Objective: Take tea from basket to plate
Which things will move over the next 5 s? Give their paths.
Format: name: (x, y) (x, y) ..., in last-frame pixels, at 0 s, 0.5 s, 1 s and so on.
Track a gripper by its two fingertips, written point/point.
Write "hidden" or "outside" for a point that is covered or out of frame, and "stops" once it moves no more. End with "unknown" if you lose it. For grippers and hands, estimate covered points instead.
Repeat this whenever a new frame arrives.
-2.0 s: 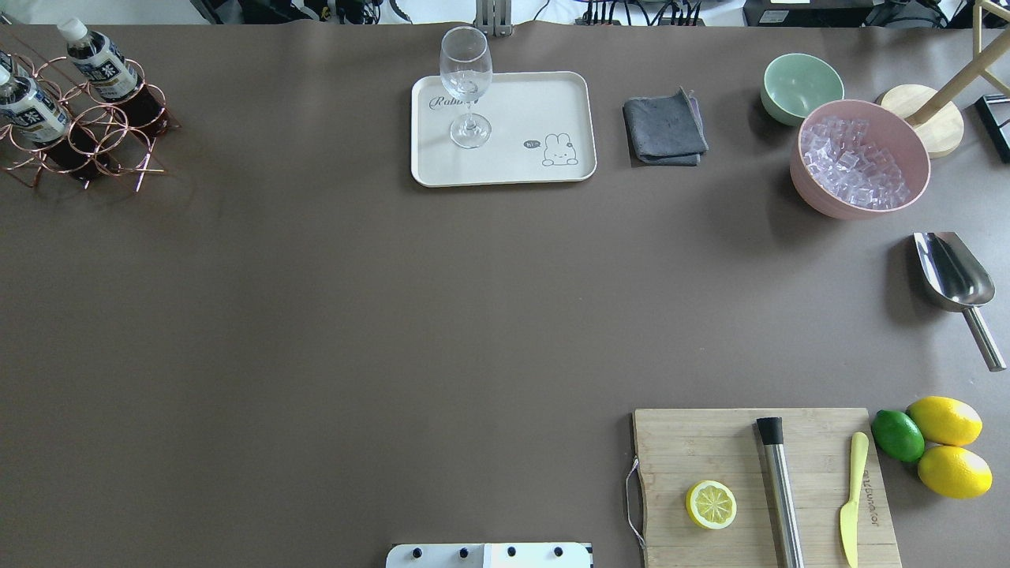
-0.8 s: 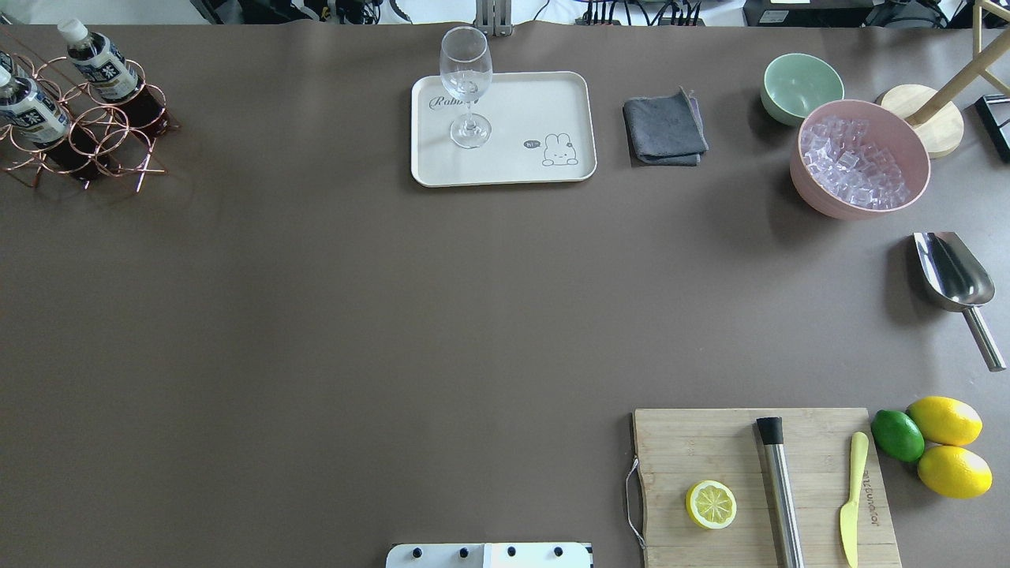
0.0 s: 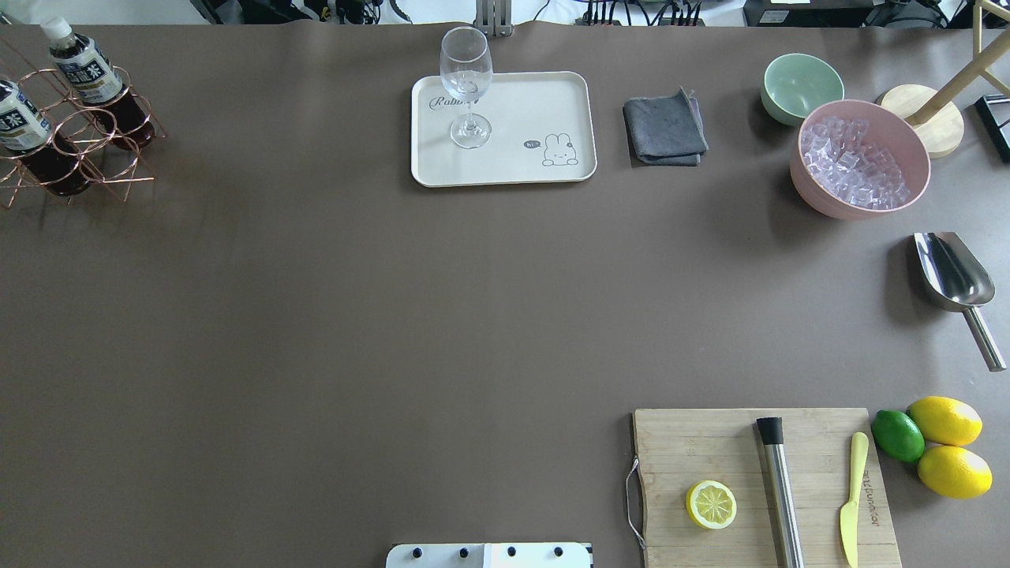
copper wire basket: (60, 126) (54, 94) (64, 96) (150, 110) (242, 155) (333, 201) (396, 233) (432, 252) (461, 271) (481, 293) (486, 295)
tea bottle with white cap: (99, 85) (92, 51) (105, 53) (204, 55) (297, 103) (391, 151) (455, 185) (491, 205) (524, 228) (545, 253) (546, 253)
tea bottle with white cap: (28, 133) (25, 109) (38, 113) (142, 122) (236, 169) (331, 217) (395, 249) (431, 268) (460, 290) (481, 314) (486, 316)
tea bottle with white cap: hidden hidden hidden (57, 78) (157, 123) (257, 168) (326, 197) (363, 212) (394, 233) (415, 255) (417, 256)
left gripper: outside outside outside outside outside (271, 98)/(278, 76) (321, 132)/(327, 111) (377, 173)/(384, 153) (424, 208)/(429, 186) (447, 229)/(452, 207) (451, 233)/(456, 211)
right gripper: outside outside outside outside outside outside outside (853, 165)/(887, 115) (760, 147)/(796, 100) (635, 154)/(675, 111) (590, 151)/(631, 110)

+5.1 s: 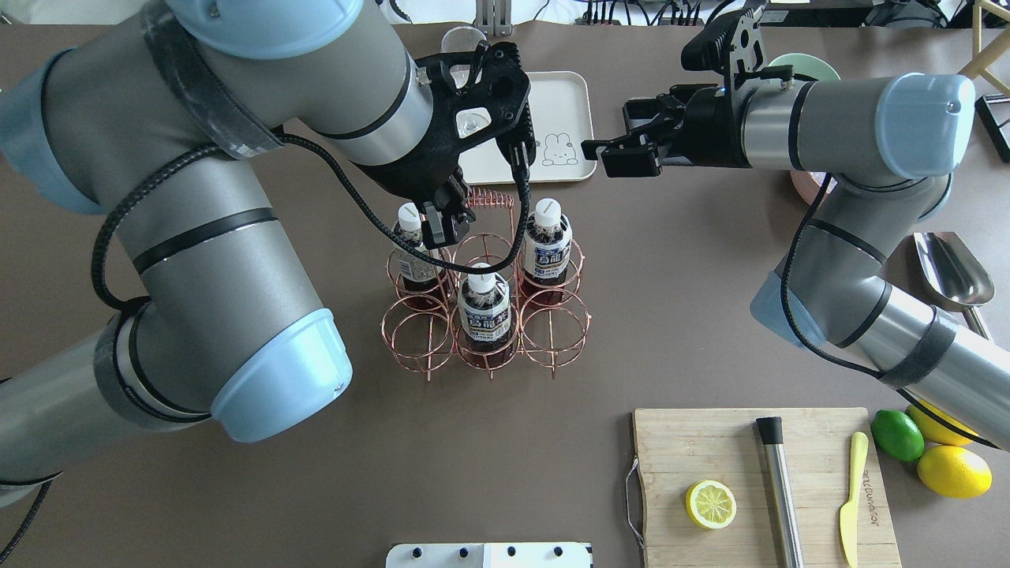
copper wire basket: (486, 295) (486, 295) (486, 295) (486, 295) (487, 294) (490, 292) (492, 291) (501, 283) (472, 254) (432, 219) (387, 183)
tea bottle with white cap: (546, 252) (546, 252) (546, 253) (546, 254) (548, 248) (552, 237) (560, 219) (598, 121) (591, 87) (569, 72) (549, 60)
tea bottle with white cap: (486, 316) (486, 317) (486, 317) (486, 317) (487, 316) (490, 315) (492, 313) (500, 305) (471, 277) (430, 244) (385, 210)
tea bottle with white cap: (417, 256) (417, 256) (417, 256) (417, 256) (417, 256) (418, 257) (419, 257) (430, 251) (400, 225) (357, 192) (309, 158)
left gripper: (451, 234)/(456, 211) (451, 237)/(456, 215) (451, 237)/(456, 215) (451, 237)/(456, 215) (451, 237)/(456, 215) (451, 237)/(456, 215) (451, 236)/(456, 214) (451, 234)/(456, 212) (404, 191)/(410, 169) (342, 135)/(349, 113) (286, 84)/(294, 62)
right gripper: (584, 150)/(625, 109) (550, 198)/(595, 153) (533, 226)/(578, 177) (530, 238)/(571, 193) (532, 232)/(567, 193) (539, 208)/(564, 180) (546, 181)/(569, 158) (592, 55)/(612, 38) (584, 23)/(603, 9) (560, 21)/(579, 7) (538, 20)/(557, 8)

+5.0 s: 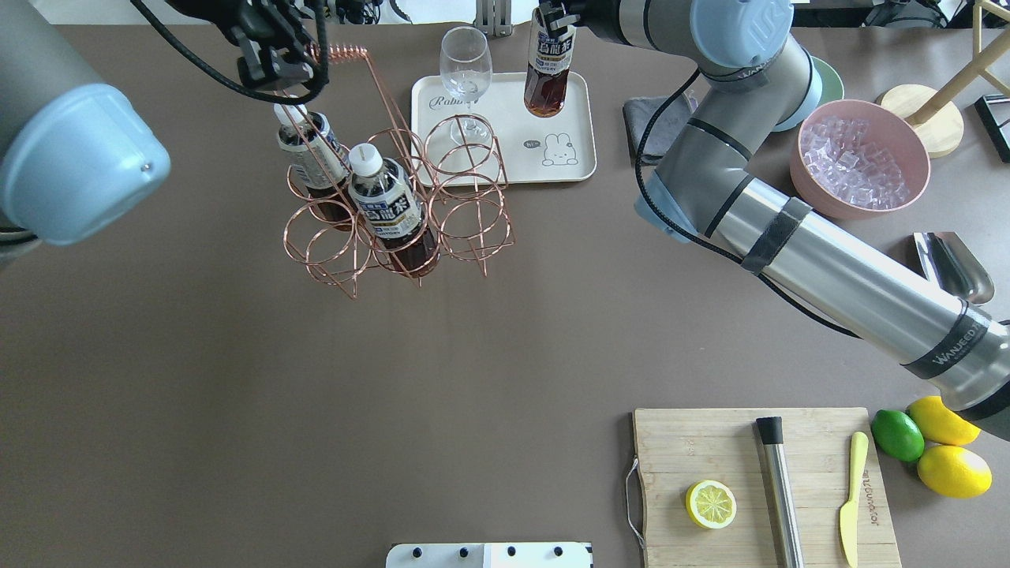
copper wire basket: (395, 186) (298, 151) (214, 130) (148, 132) (98, 134) (75, 109) (74, 107) (75, 108) (73, 116) stops
tea bottle with white cap: (549, 58) (548, 72) (547, 82) stops
tea bottle with white cap: (393, 213) (294, 175) (202, 150) (122, 146) (62, 144) (44, 121) (43, 118) (43, 120) (41, 127) stops
tea bottle with white cap: (317, 163) (222, 113) (139, 84) (75, 85) (27, 85) (19, 86) stops
right gripper: (538, 19)/(557, 6) (537, 35)/(557, 21) (534, 46)/(558, 30) (527, 49)/(560, 31) (522, 52)/(562, 32) (595, 17)/(628, 0) (708, 38)/(741, 15) (862, 116)/(893, 84) (980, 196)/(1007, 155) outside outside

